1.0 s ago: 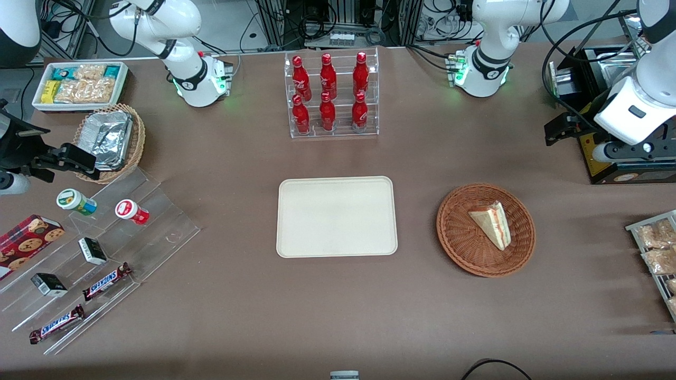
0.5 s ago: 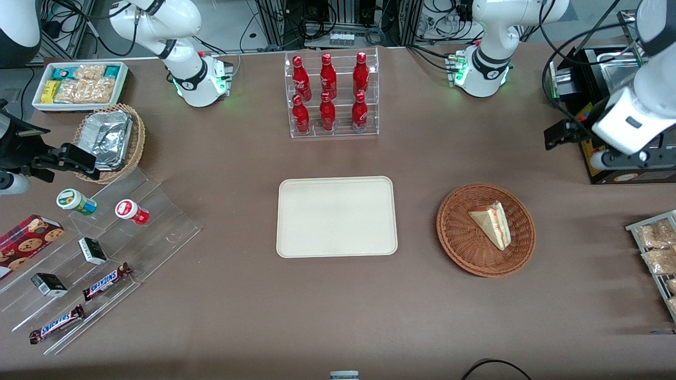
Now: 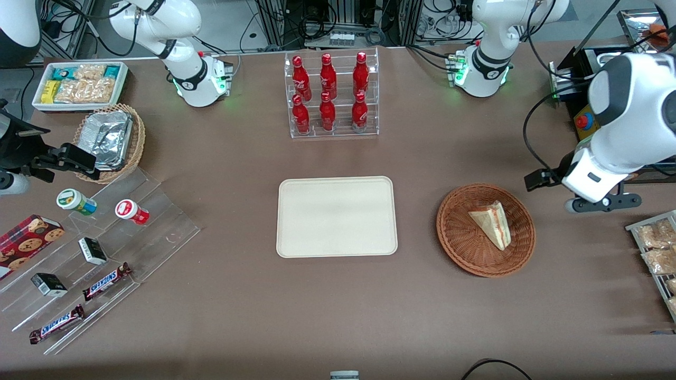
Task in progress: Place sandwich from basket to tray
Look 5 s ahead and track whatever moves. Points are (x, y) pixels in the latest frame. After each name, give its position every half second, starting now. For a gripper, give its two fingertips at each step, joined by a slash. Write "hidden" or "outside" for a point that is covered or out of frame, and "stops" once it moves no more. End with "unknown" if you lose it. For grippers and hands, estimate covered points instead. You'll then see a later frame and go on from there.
wrapped triangular sandwich: (492, 225) (492, 225) (492, 225) (492, 225) (492, 225) (495, 224) (493, 226) (442, 221) (403, 218) (386, 218) (370, 218)
gripper: (530, 188)/(566, 184) (518, 209)/(549, 197) (494, 223)/(521, 211) (487, 220)/(512, 208) (486, 221)/(501, 212) (496, 216)/(503, 212) (493, 215)/(499, 214) (442, 202)/(449, 203) (395, 206)/(400, 207) (373, 214)/(379, 214) (363, 210)/(368, 210)

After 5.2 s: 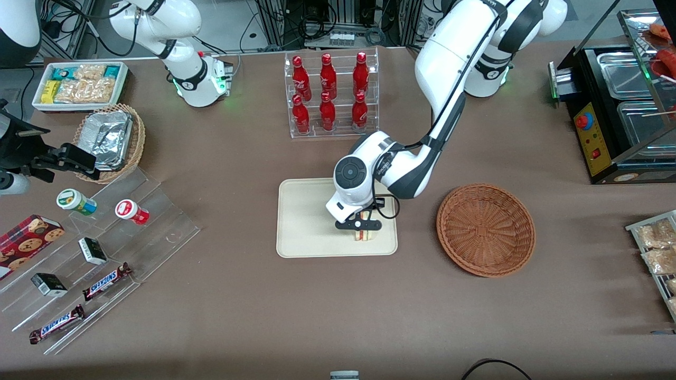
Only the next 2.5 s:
gripper: (362, 210)/(367, 210) (353, 211)/(374, 210) (348, 216)/(378, 215) (371, 229)/(403, 224) (424, 229)/(461, 221) (541, 201)/(584, 195)

